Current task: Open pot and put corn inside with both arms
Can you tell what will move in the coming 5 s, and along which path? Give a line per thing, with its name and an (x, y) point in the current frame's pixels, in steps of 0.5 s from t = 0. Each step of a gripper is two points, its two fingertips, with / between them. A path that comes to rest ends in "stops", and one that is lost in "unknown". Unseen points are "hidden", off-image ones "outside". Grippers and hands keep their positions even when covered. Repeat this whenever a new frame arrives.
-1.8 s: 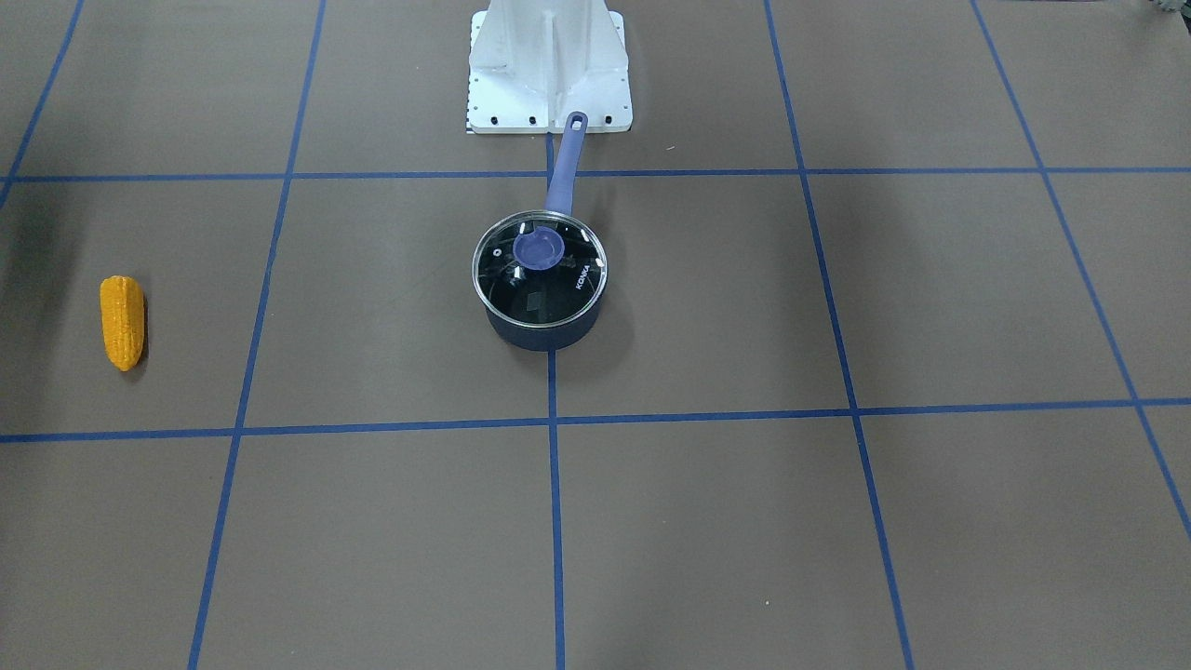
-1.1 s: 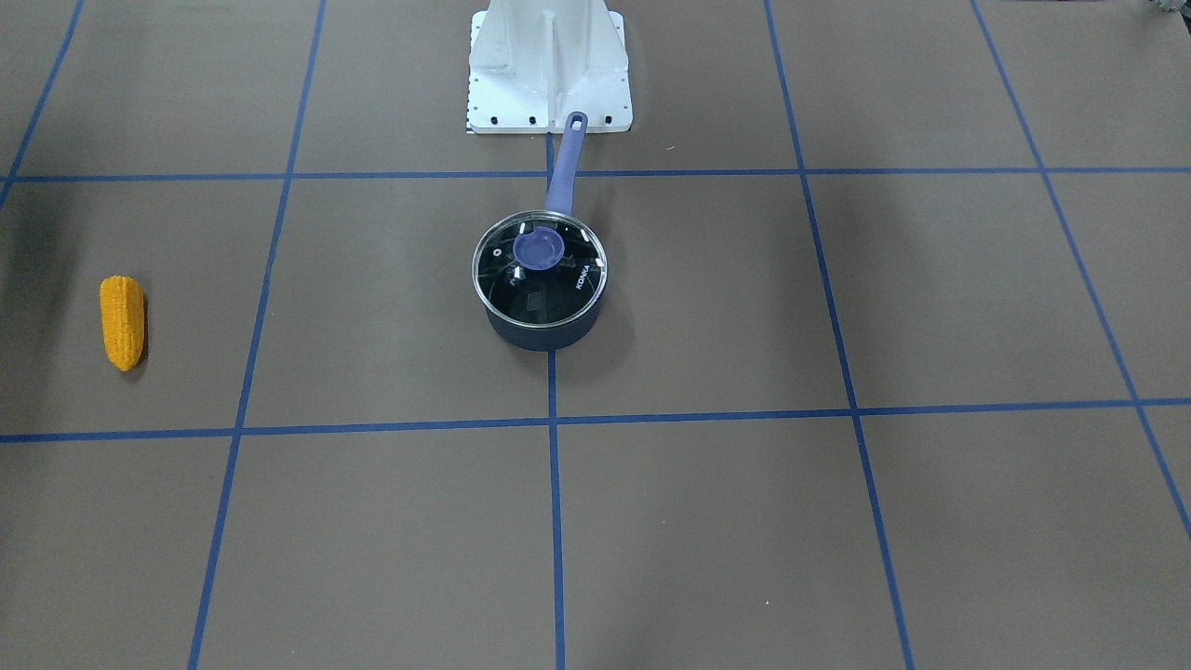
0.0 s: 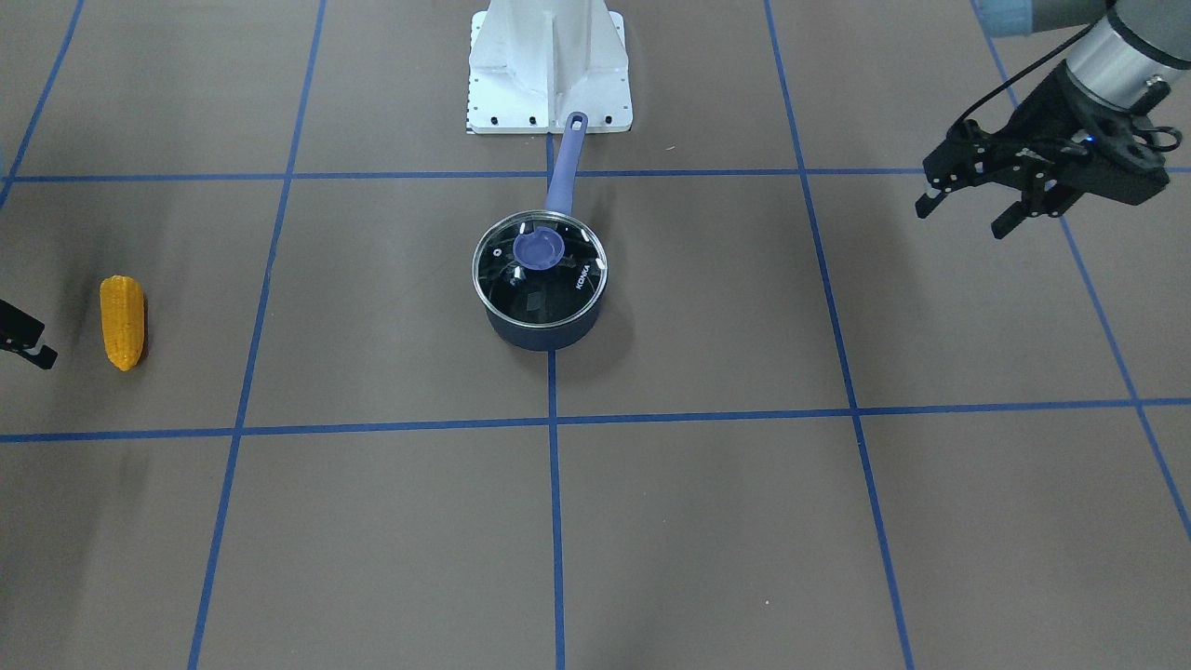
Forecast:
yellow corn cob: (123, 322) (123, 322) (123, 322) (123, 322) (123, 322) (123, 322) (121, 326) (106, 331) (94, 336) stops
robot's left gripper: (996, 234)/(925, 214) (828, 190)/(756, 177) (718, 150)/(646, 140) (638, 163)/(567, 157) (613, 174)/(542, 169) (594, 189)/(523, 185) (585, 206)/(514, 201) (570, 226)/(500, 223) (570, 241)/(500, 239) (567, 252)/(498, 251) (567, 258)/(503, 257)
robot's right gripper: (51, 360)/outside (107, 318)/(41, 326) (135, 301)/(69, 311) (145, 307)/(77, 316) (149, 313)/(82, 322) (146, 324)/(100, 330) (149, 332)/(122, 336) (140, 335)/(113, 340) (121, 346)/(93, 351) stops

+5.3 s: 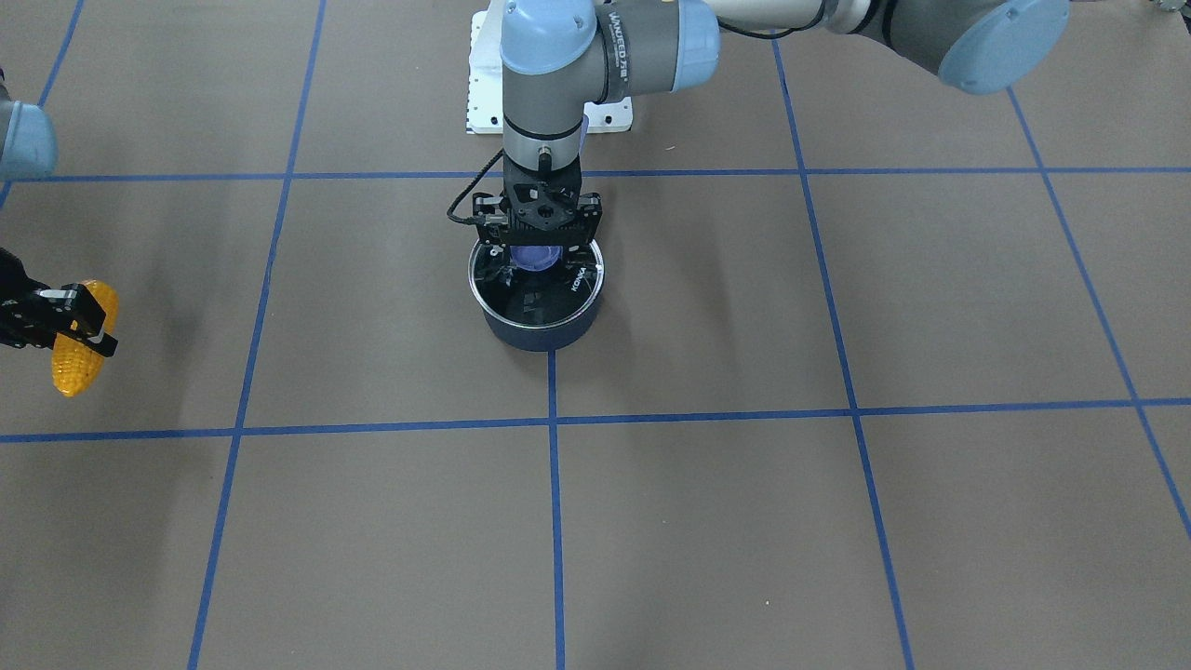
yellow corn cob: (84, 339) (84, 339) (84, 339) (168, 320) (271, 298) (370, 253) (444, 219) (487, 213) (502, 234) (517, 255) (524, 263)
glass lid with blue knob: (536, 270) (536, 271) (536, 272) (661, 291) (812, 314) (919, 348) (979, 357) (1010, 348) (1016, 324) (1022, 300) (1022, 296)
robot's left gripper: (563, 260)/(508, 260) (558, 261)/(509, 260) (572, 260)/(521, 258) (709, 280)/(656, 273) (844, 306)/(790, 295) (954, 345)/(901, 331) (1030, 369)/(981, 352) (1054, 342)/(1008, 326) (1060, 300)/(1016, 285) stops
robot's right gripper: (113, 347)/(84, 352) (111, 347)/(83, 352) (115, 349)/(87, 354) (163, 338)/(134, 340) (295, 315)/(268, 314) (397, 267)/(369, 265) (483, 224)/(455, 222) (530, 220)/(502, 218) (535, 242)/(507, 239) (536, 270)/(508, 266) (536, 288)/(509, 284)

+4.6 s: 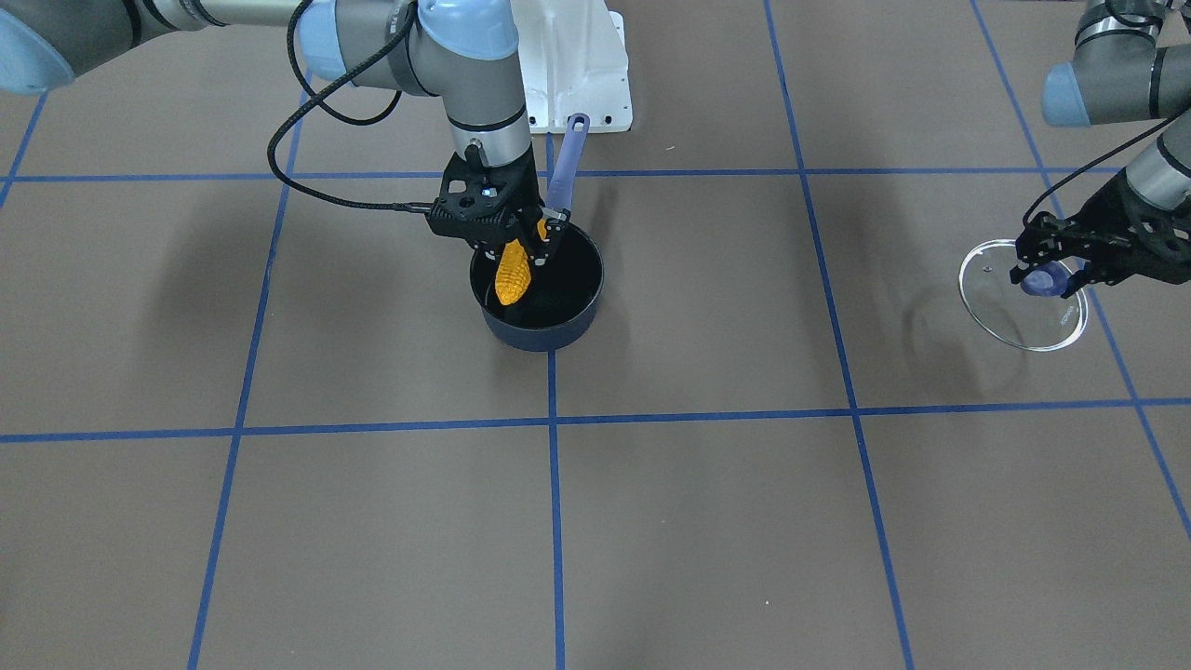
yellow corn cob: (521, 261) (525, 264) (530, 267) (532, 276) (535, 285) stops
glass lid with blue knob: (1024, 294) (1022, 297) (1020, 299) (1015, 303) (1009, 307) (1004, 310) (1001, 315) stops
robot's left gripper: (1059, 294)/(1015, 281) (1055, 299)/(1012, 286) (1055, 300)/(1011, 288) (1054, 300)/(1011, 288) (1048, 302)/(1005, 289) (1038, 314)/(996, 301) (1040, 320)/(991, 303) (1056, 317)/(997, 295) outside/(1129, 303) outside outside
robot's right gripper: (535, 276)/(508, 272) (536, 289)/(509, 285) (545, 281)/(519, 277) (548, 278)/(521, 274) (564, 283)/(497, 277) (557, 289)/(488, 284) (549, 294)/(478, 290) (441, 324)/(363, 328) (183, 375)/(95, 395) outside outside

